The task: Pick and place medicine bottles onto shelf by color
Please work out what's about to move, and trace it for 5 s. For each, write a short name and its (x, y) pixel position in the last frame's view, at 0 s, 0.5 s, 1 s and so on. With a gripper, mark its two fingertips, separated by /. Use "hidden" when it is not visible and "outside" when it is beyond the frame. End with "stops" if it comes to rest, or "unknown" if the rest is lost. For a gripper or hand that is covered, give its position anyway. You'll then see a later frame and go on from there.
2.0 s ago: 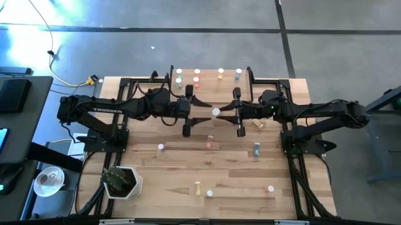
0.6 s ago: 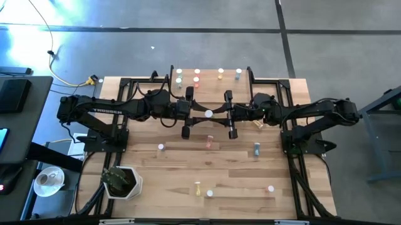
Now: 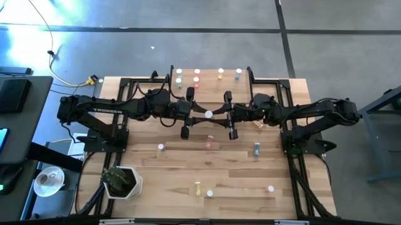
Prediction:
robot's right gripper: (208, 120)/(208, 115) (208, 120)/(207, 114) (208, 117)/(207, 111) (208, 119)/(208, 110) (212, 119)/(213, 110) (217, 113)/(218, 103) (212, 116)/(212, 106) (206, 119)/(206, 109) stops

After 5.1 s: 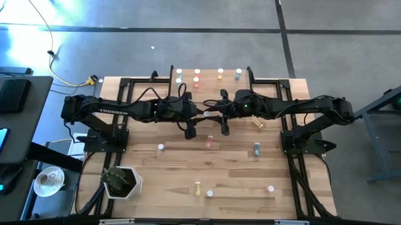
yellow medicine bottle with white cap: (207, 115) (210, 110) (213, 105) (217, 100) (231, 72) (222, 74) (220, 81) stops
robot's left gripper: (207, 114)/(207, 118) (207, 114)/(207, 118) (206, 112)/(207, 120) (203, 107)/(204, 116) (194, 99)/(196, 108) (194, 105)/(196, 112) (194, 108)/(196, 115) stops
robot's right gripper: (204, 117)/(204, 112) (204, 117)/(204, 112) (205, 117)/(205, 112) (214, 101)/(215, 96) (228, 72)/(230, 67) (220, 74)/(222, 71) (217, 81)/(219, 78) stops

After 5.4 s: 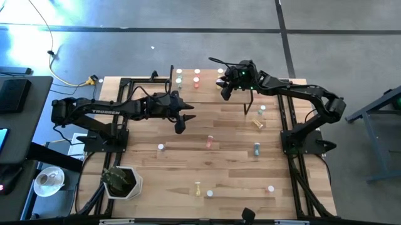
robot's left gripper: (194, 108)/(196, 116) (194, 108)/(196, 116) (194, 108)/(196, 116) (194, 108)/(195, 116) (194, 109)/(195, 116) (187, 113)/(189, 120) (169, 114)/(172, 120) (162, 118)/(165, 124) (159, 129)/(160, 135) (161, 134)/(162, 141) (167, 146)/(167, 152)
robot's right gripper: (217, 84)/(219, 80) (217, 85)/(220, 80) (217, 81)/(220, 77) (225, 85)/(227, 80) (229, 109)/(231, 104) (234, 126)/(236, 122) stops

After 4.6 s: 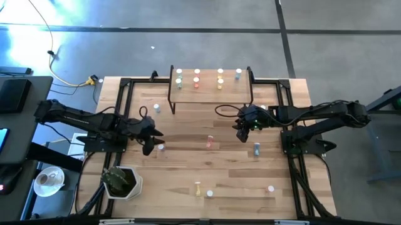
dark purple medicine bottle with white cap: (162, 148) (162, 148) (162, 148) (162, 148) (162, 148) (162, 148) (162, 148) (164, 148) (167, 150) (174, 150) (184, 143)
robot's left gripper: (163, 136)/(164, 142) (166, 148)/(167, 154) (162, 156)/(165, 162) (159, 156)/(163, 161) (159, 152)/(163, 157) (160, 147)/(164, 152) (160, 145)/(164, 150) (161, 146)/(164, 148) (164, 148)/(166, 151) (176, 151)/(177, 154) (185, 145)/(186, 149)
robot's right gripper: (232, 126)/(235, 122) (232, 126)/(235, 122) (232, 127)/(234, 122) (232, 127)/(234, 122) (232, 127)/(234, 122) (231, 126)/(233, 121) (231, 126)/(233, 122) (231, 127)/(233, 122) (230, 126)/(232, 121) (224, 130)/(225, 124) (219, 123)/(220, 115)

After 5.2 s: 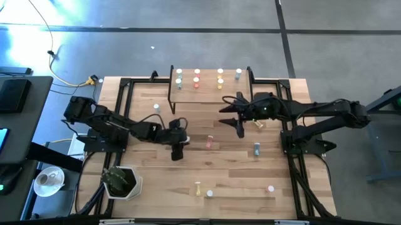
dark purple medicine bottle with white cap: (187, 140) (190, 135) (190, 135) (190, 134) (192, 132) (192, 131) (192, 131) (198, 124) (217, 97) (234, 83) (238, 83)
robot's left gripper: (189, 140)/(189, 144) (190, 135)/(191, 139) (190, 135)/(190, 139) (192, 134)/(192, 138) (194, 132)/(195, 136) (194, 132)/(195, 136) (194, 131)/(195, 137) (194, 128)/(195, 136) stops
robot's right gripper: (218, 120)/(219, 112) (209, 124)/(209, 116) (197, 132)/(196, 125) (191, 137)/(190, 129) (191, 137)/(190, 130) (191, 135)/(191, 131) (191, 136)/(191, 131) (198, 129)/(197, 125) (213, 99)/(214, 94) (235, 81)/(238, 77) (234, 83)/(237, 80)

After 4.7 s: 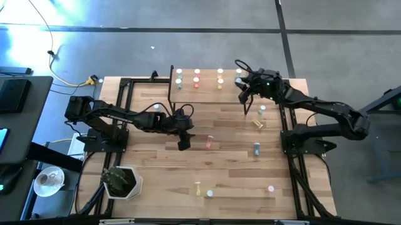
robot's left gripper: (194, 127)/(195, 135) (194, 127)/(195, 135) (194, 127)/(195, 135) (194, 127)/(195, 135) (193, 127)/(195, 135) (191, 127)/(192, 135) (179, 125)/(181, 133) (173, 131)/(175, 140) (175, 138)/(176, 147) (173, 147)/(173, 156) (172, 150)/(172, 159)
robot's right gripper: (235, 82)/(238, 79) (235, 83)/(237, 80) (235, 84)/(237, 81) (235, 86)/(238, 82) (234, 84)/(238, 80) (236, 82)/(240, 77) (236, 91)/(240, 85) (232, 116)/(233, 110) (228, 151)/(228, 144) (219, 170)/(217, 163) (217, 187)/(213, 179)

